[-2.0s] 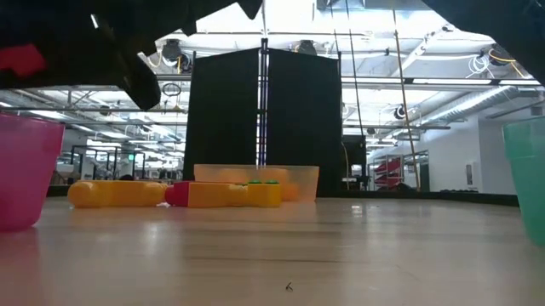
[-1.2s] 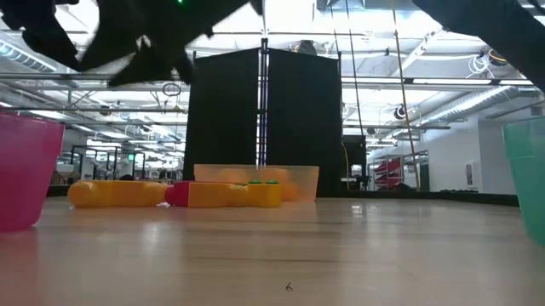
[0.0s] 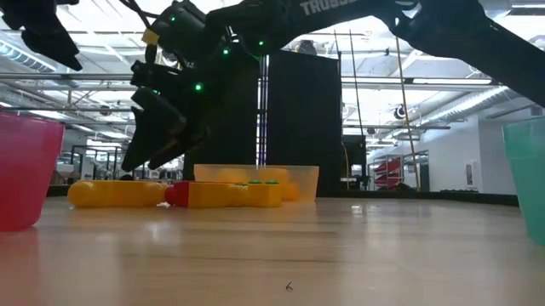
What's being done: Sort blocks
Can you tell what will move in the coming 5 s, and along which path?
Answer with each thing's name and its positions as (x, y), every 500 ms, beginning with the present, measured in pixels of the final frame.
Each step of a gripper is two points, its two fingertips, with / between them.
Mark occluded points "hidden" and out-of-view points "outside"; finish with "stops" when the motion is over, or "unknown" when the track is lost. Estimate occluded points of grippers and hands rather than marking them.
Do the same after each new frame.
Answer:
yellow block: (141, 194) (141, 194) (146, 193) (146, 152) (211, 126) (240, 160) (238, 172) (234, 177) stops
yellow block: (92, 194) (92, 194) (92, 194) (91, 194) (91, 194) (91, 194) (91, 194) (91, 194) (91, 194) (94, 194) (177, 197)
robot's left gripper: (81, 70)/(78, 55) (80, 70)/(79, 55) (80, 70)/(79, 55) (80, 70)/(79, 55) (81, 70)/(81, 55) (81, 70)/(81, 55) (79, 75)/(79, 60) (84, 118)/(92, 113) (95, 151)/(96, 151) (71, 182)/(72, 182) (228, 84)/(228, 84)
robot's right gripper: (124, 168)/(149, 166) (120, 183)/(146, 178) (122, 197)/(152, 193) (119, 162)/(148, 169) (192, 120)/(215, 125) (225, 143)/(256, 150) (181, 108)/(210, 123) outside outside outside outside

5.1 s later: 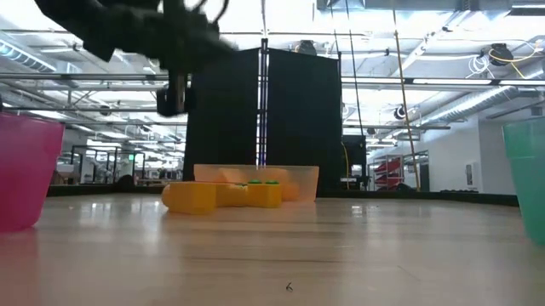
yellow block: (189, 197) (189, 197) (189, 197) (189, 197) (191, 195) (213, 101) (275, 139) (275, 157) (274, 175) stops
robot's left gripper: (234, 57)/(234, 57) outside outside outside outside outside outside outside outside outside outside
robot's right gripper: outside (245, 27)/(273, 38) (148, 166)/(196, 167) (167, 199)/(211, 196) (194, 203)/(209, 201) (208, 108)/(219, 110) (271, 141)/(279, 141) (251, 138)/(276, 142) (235, 144)/(243, 140) (233, 188)/(237, 179) (246, 198)/(248, 192)

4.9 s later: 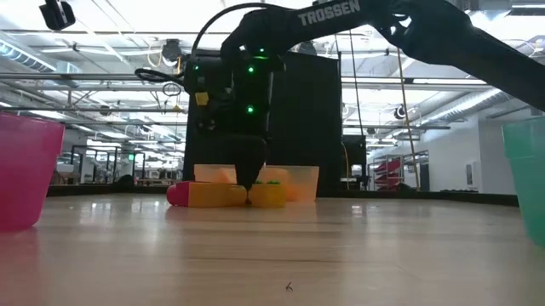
green block: (260, 191) (248, 165) (278, 92) hidden hidden hidden hidden hidden hidden hidden hidden
yellow block: (267, 196) (276, 197) (279, 197) (279, 197) (279, 197) (279, 197) (279, 197) (279, 197) (279, 197) (283, 198) (255, 133)
robot's right gripper: (243, 199)/(245, 191) (249, 183)/(250, 183) (267, 96)/(268, 97) outside outside outside outside (318, 68)/(358, 91) (251, 160)/(292, 175) (254, 204)/(294, 213) (240, 174)/(255, 179)

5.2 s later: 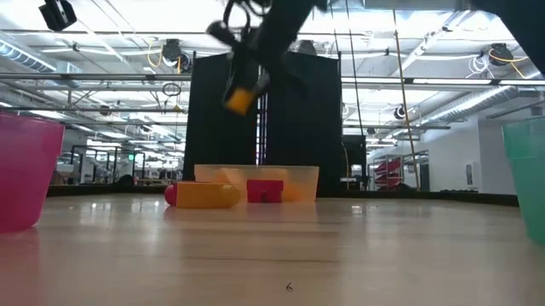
yellow block: (240, 100) (279, 128) (275, 157) hidden hidden hidden hidden hidden hidden hidden hidden
red block: (265, 191) (265, 191) (265, 191) (265, 191) (265, 191) (265, 192) (264, 192) (258, 186) (252, 181) (204, 138) (96, 51)
robot's right gripper: (226, 110)/(238, 116) (275, 130)/(284, 132) (260, 146)/(285, 153) (241, 133)/(270, 138) (246, 163)/(277, 164) (254, 183)/(286, 183) (244, 183)/(276, 187) (245, 196)/(279, 201) (256, 202)/(273, 204) (211, 153)/(228, 159) (70, 42)/(91, 65)

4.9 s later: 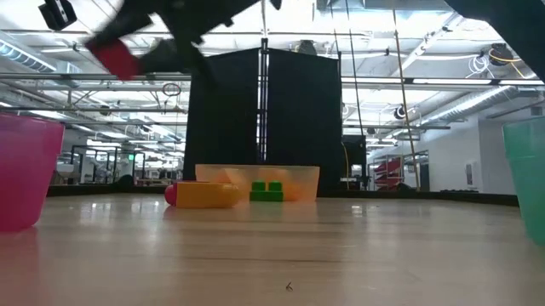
red block: (115, 58) (20, 25) hidden hidden hidden hidden (9, 124) hidden hidden hidden hidden
yellow block: (209, 196) (209, 196) (209, 196) (209, 196) (209, 196) (209, 196) (209, 196) (209, 196) (216, 195) (233, 188) (252, 176)
red block: (187, 194) (187, 194) (187, 194) (187, 194) (187, 194) (187, 194) (187, 194) (187, 194) (177, 193) (170, 192) (170, 192)
robot's right gripper: (103, 59)/(123, 77) outside outside outside outside outside (69, 34)/(110, 68) (192, 141)/(199, 144) (196, 192)/(198, 186) (219, 208)/(220, 203) (220, 169)/(225, 169)

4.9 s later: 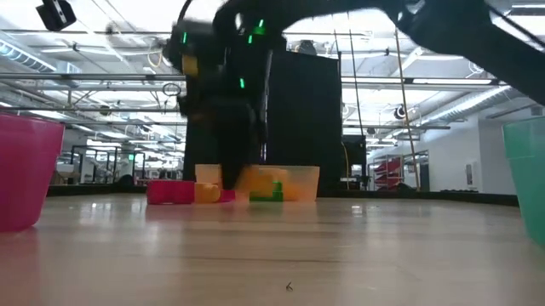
yellow block: (250, 179) (263, 165) (277, 150) hidden hidden hidden hidden hidden hidden hidden hidden
green block: (267, 192) (267, 192) (267, 192) (267, 192) (267, 192) (267, 192) (265, 192) (259, 192) (254, 193) (250, 193) (262, 194)
robot's right gripper: (231, 195)/(235, 194) (236, 119)/(245, 120) (259, 151)/(270, 152) (239, 136)/(256, 142) (257, 161)/(261, 155) (256, 166)/(262, 160) (262, 184)/(266, 177) (255, 186)/(257, 185) (239, 163)/(240, 160) (249, 177)/(239, 174) (272, 214)/(261, 208)

